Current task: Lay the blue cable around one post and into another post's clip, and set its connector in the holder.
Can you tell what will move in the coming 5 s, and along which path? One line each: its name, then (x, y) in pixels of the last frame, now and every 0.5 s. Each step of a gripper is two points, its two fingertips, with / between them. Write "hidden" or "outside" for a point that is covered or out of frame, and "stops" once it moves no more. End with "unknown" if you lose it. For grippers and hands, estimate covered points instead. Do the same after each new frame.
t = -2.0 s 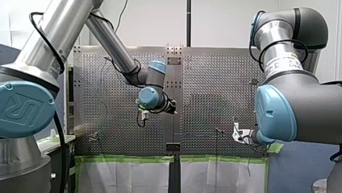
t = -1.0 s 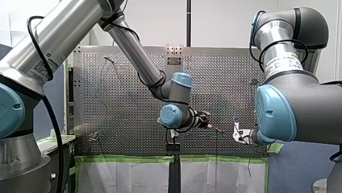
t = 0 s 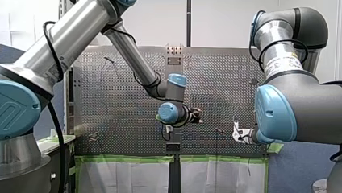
left gripper: (202, 110)/(202, 122) (202, 120)/(203, 130) (202, 126)/(203, 136) (200, 128)/(201, 137) (197, 128)/(198, 137) (195, 129)/(195, 138) (195, 130)/(196, 139) (197, 130)/(198, 138) (202, 128)/(203, 133) (204, 129)/(204, 132) (199, 132)/(199, 134)

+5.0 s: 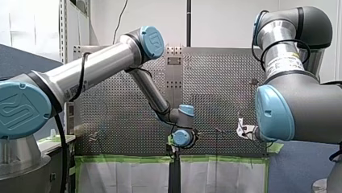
right gripper: (239, 128)/(239, 130) (240, 127)/(240, 129) (243, 127)/(243, 129) (245, 127)/(245, 129) stops

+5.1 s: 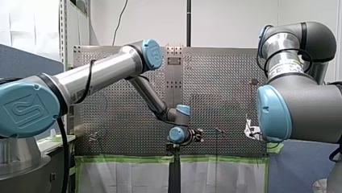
left gripper: (203, 131)/(203, 140) (205, 129)/(205, 139) (208, 127)/(207, 138) (209, 126)/(208, 137) (209, 126)/(208, 136) (209, 125)/(208, 136) (208, 125)/(208, 135) (207, 123)/(207, 133) (202, 113)/(201, 123) (195, 107)/(195, 117) (187, 105)/(187, 115)

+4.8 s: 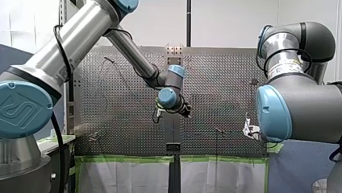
left gripper: (190, 107)/(190, 117) (181, 101)/(181, 111) (170, 93)/(170, 103) (155, 83)/(156, 92) (139, 74)/(140, 82) (124, 68)/(126, 76) (116, 66)/(117, 74) (109, 66)/(110, 75) (105, 70)/(105, 78) (102, 74)/(103, 81) (103, 76)/(103, 83)

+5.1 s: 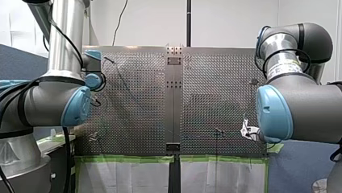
thin blue cable: (156, 123) (156, 123) (156, 123) (156, 123) (157, 118) (159, 108) (160, 103) (161, 98) stops
right gripper: (243, 129)/(243, 131) (243, 129)/(243, 131) (243, 129)/(243, 131) (243, 128)/(243, 131) (243, 123)/(243, 125) (240, 112)/(240, 114) (238, 96)/(238, 98) (235, 81)/(235, 83) (238, 77)/(238, 79) (241, 76)/(241, 78) (243, 75)/(243, 77)

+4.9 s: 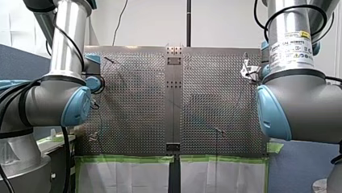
right gripper: (243, 75)/(243, 77) (244, 77)/(244, 79) (245, 78)/(245, 81) (246, 78)/(246, 80) (246, 79)/(246, 81) (248, 78)/(248, 81) stops

